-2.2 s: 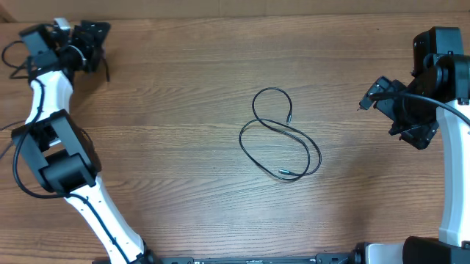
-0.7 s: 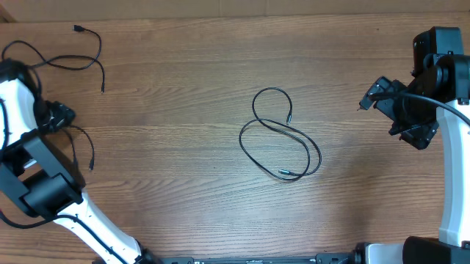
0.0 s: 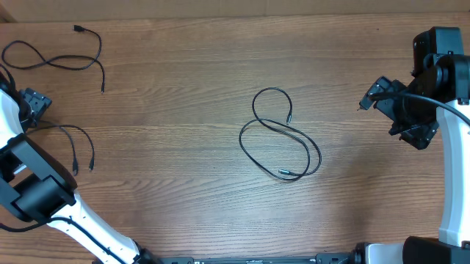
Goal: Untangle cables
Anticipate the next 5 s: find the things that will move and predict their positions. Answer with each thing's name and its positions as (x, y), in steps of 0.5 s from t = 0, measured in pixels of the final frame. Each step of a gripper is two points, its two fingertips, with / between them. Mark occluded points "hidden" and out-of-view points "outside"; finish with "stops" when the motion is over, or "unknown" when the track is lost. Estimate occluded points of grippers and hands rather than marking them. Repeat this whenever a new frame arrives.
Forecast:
robot's left gripper: (24, 134)/(42, 109) (34, 129)/(49, 106) (38, 122)/(47, 108) (40, 124)/(49, 109) (46, 121)/(49, 116) (63, 118)/(63, 118) (69, 126)/(69, 126) (74, 125)/(82, 111) (61, 109)/(76, 81) outside outside

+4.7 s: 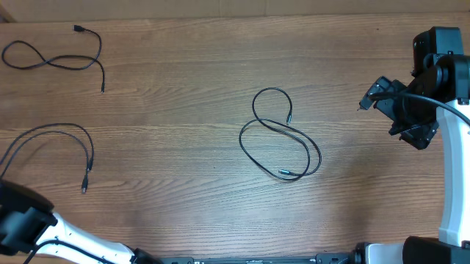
black cable with black plugs: (48, 149) (48, 149) (48, 149) (51, 139) (60, 131) stops
robot's left gripper: outside outside (8, 193)/(10, 172) (4, 146)/(4, 146) (20, 129)/(23, 120) (12, 144)/(18, 121) outside (81, 100)/(105, 86) (83, 127)/(111, 117) (66, 107)/(88, 95) (81, 139)/(103, 127)

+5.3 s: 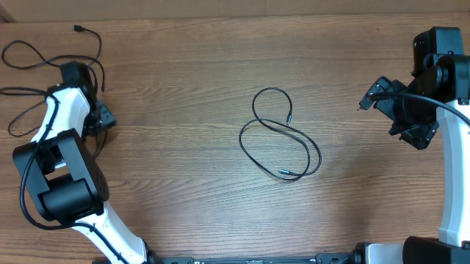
black cable with black plugs: (62, 131) (62, 130) (57, 125) (51, 120) (46, 115) stops
robot's left gripper: (86, 139)/(107, 127) (100, 133)/(109, 128) (89, 134)/(90, 134) (70, 100)/(70, 100) (69, 112)/(84, 95) (79, 104)/(88, 93) (66, 93)/(73, 86) (16, 104)/(16, 104) (44, 123)/(44, 123) (37, 87)/(37, 87) (183, 82)/(208, 68)

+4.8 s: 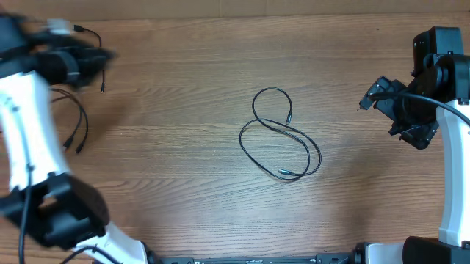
black cable with silver plugs: (281, 137) (281, 137) (282, 135) (285, 133) (271, 86) (257, 54) (250, 71) (247, 75) (240, 81) (234, 85) (231, 86)
robot's left gripper: (121, 65)/(127, 55) (231, 107)/(260, 111) (247, 121)/(263, 129) (248, 133)/(248, 133) (262, 49)/(262, 49) (243, 39)/(243, 39) (236, 44)/(236, 44) (212, 23)/(212, 23) (207, 14)/(207, 14) (206, 15)/(206, 15) (193, 24)/(193, 23)
robot's right gripper: (366, 114)/(406, 139) (366, 114)/(406, 139) (366, 114)/(406, 139) (366, 114)/(406, 139) (366, 114)/(406, 139) (366, 114)/(406, 139) (366, 114)/(406, 139) (338, 92)/(372, 114) (257, 98)/(293, 87) (260, 74)/(275, 68) (269, 76)/(270, 75)

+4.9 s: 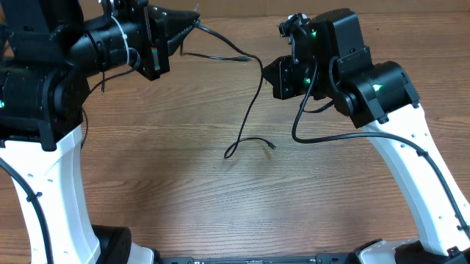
black cable with silver plugs: (231, 86) (231, 87) (236, 87) (225, 92) (220, 113) (220, 112) (212, 119) (210, 122) (212, 123) (208, 122) (202, 121)
robot's left gripper: (195, 18)/(195, 18) (196, 13)/(196, 13) (205, 17)/(205, 16) (182, 17)/(181, 9) (124, 75)/(144, 46) (164, 78)/(191, 56) (205, 88)/(227, 66) (219, 85)/(233, 71) (228, 81)/(230, 79) (226, 78)/(227, 78) (207, 88)/(207, 87)
robot's right gripper: (269, 76)/(269, 76) (252, 87)/(278, 76) (251, 74)/(264, 67) (262, 82)/(262, 82) (248, 98)/(248, 98) (245, 100)/(245, 100) (226, 109)/(226, 109) (223, 108)/(223, 108) (222, 105)/(222, 105) (234, 107)/(248, 105) (294, 94)/(327, 104)

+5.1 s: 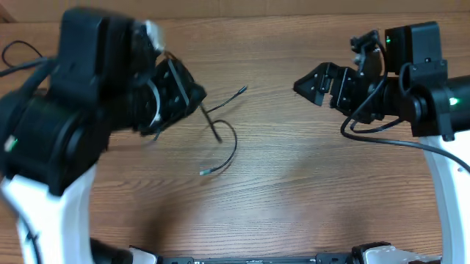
black cable with silver plugs: (201, 121) (169, 126) (162, 133) (147, 140) (109, 127) (108, 129) (106, 146) (79, 158) (72, 168) (66, 172) (63, 175)
robot's left gripper: (198, 94)/(198, 93) (173, 95)/(173, 95) (150, 89)/(150, 89) (113, 89)/(113, 88) (53, 94)/(53, 94) (81, 86)/(81, 86) (69, 94)/(69, 94) (48, 118)/(49, 118) (10, 137)/(10, 137) outside outside
robot's right gripper: (300, 95)/(335, 106) (304, 98)/(340, 109) (308, 100)/(343, 111) (309, 102)/(343, 112) (309, 98)/(345, 109) (308, 96)/(343, 107) stops

